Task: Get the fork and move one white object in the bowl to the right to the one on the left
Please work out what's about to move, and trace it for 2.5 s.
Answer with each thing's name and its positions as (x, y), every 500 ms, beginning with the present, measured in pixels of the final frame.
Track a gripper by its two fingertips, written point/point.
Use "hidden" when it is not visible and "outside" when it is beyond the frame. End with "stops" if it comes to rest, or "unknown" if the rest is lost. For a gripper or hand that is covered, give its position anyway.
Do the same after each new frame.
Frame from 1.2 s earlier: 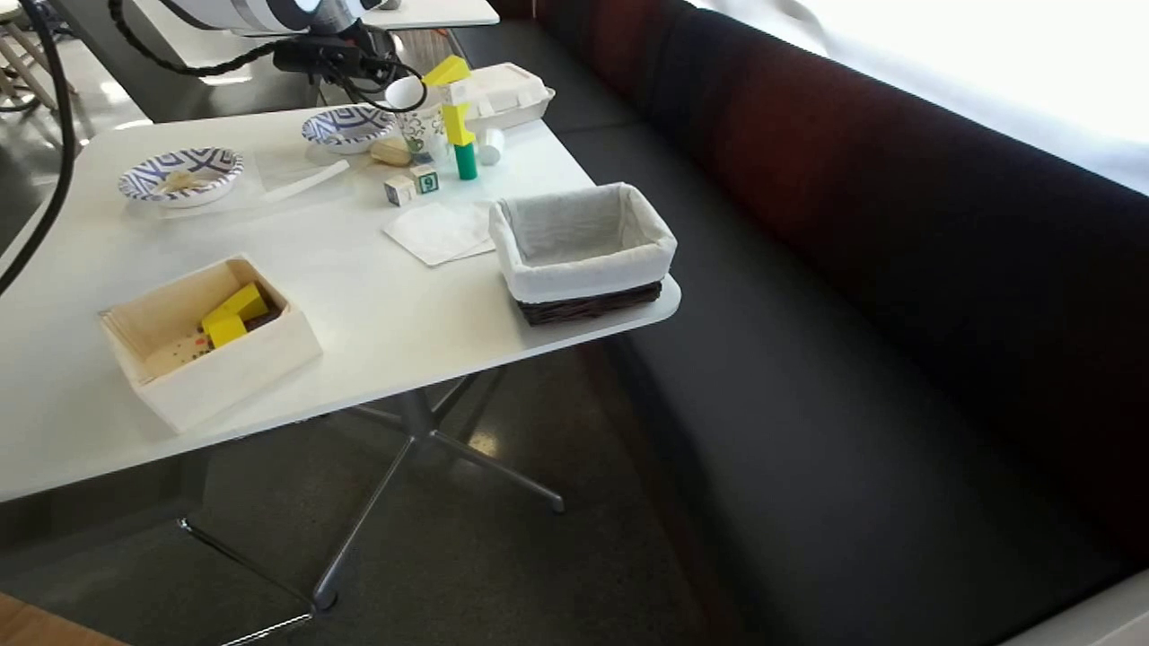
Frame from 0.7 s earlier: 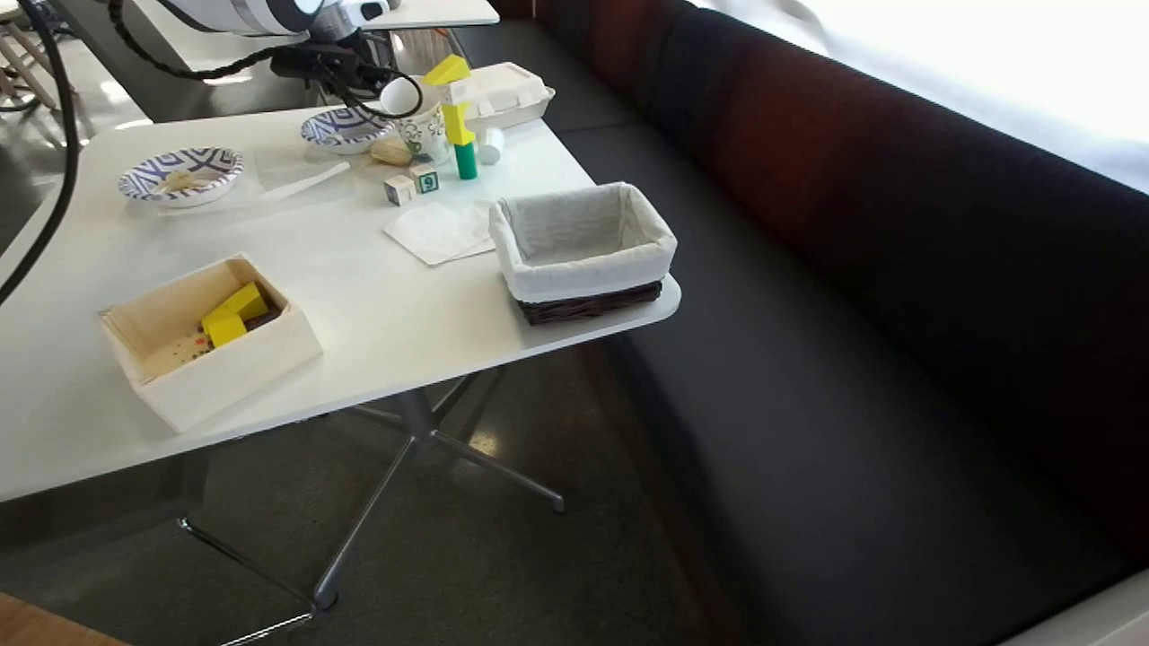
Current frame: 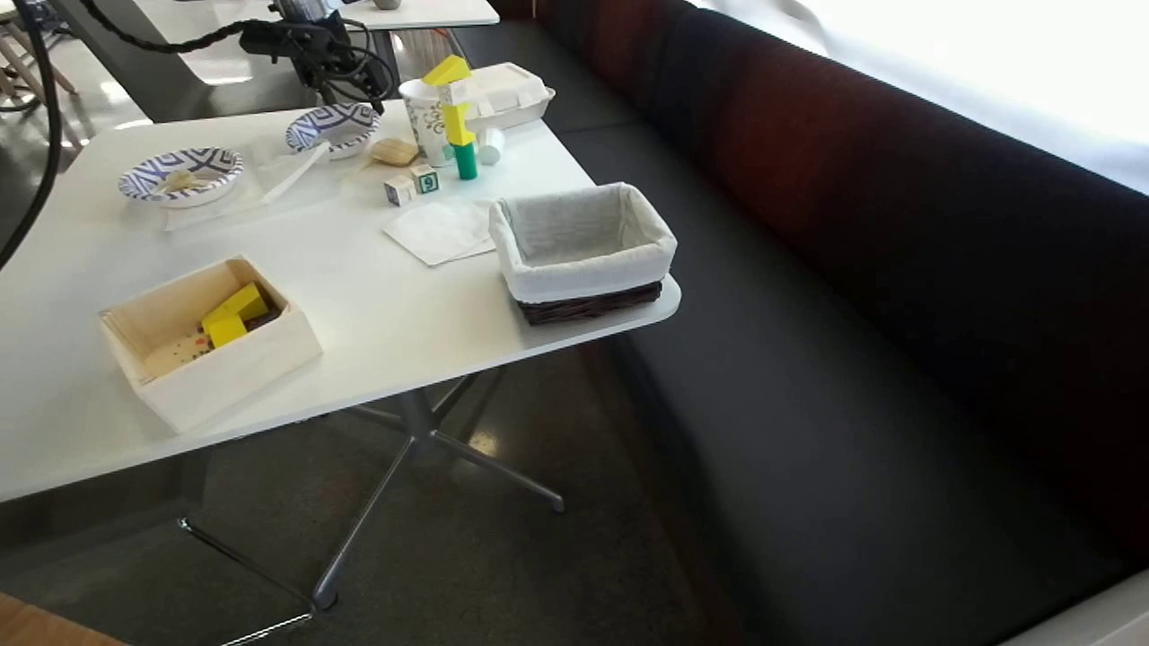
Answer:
blue patterned paper bowl: (332, 133) (325, 138) (320, 148) stops
gripper: (378, 114)/(335, 110) (374, 120)/(331, 117) (370, 134)/(326, 132) (377, 119)/(332, 120) (333, 44)/(278, 45) outside

